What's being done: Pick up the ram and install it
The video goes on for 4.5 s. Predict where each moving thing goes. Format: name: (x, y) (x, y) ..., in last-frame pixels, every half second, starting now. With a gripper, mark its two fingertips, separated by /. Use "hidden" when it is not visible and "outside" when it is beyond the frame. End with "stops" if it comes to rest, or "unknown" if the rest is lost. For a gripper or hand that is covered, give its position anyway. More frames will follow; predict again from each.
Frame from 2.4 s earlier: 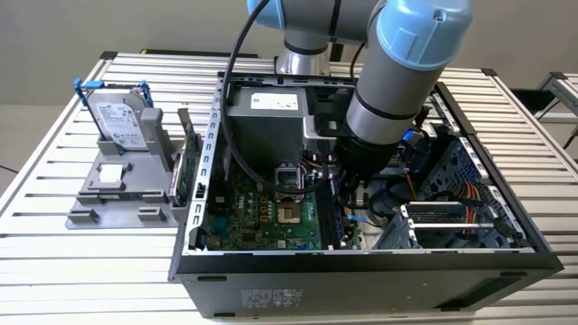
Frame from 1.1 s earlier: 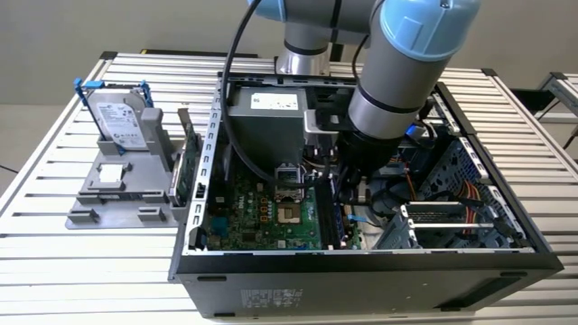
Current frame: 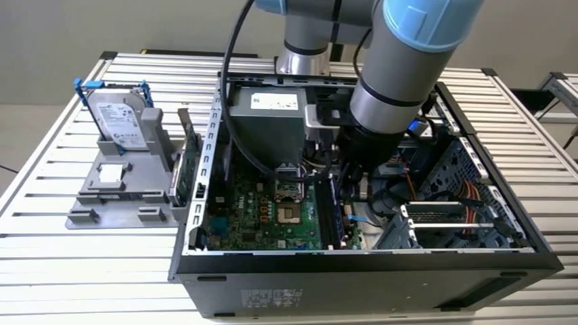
gripper: (341, 197)/(341, 197) (341, 196)/(341, 196) (341, 195)/(341, 195) (342, 193)/(342, 193) (343, 192)/(343, 192) (343, 190)/(343, 190) (344, 188)/(344, 188) (345, 186)/(345, 186) (345, 184)/(345, 184) (346, 181)/(346, 181)

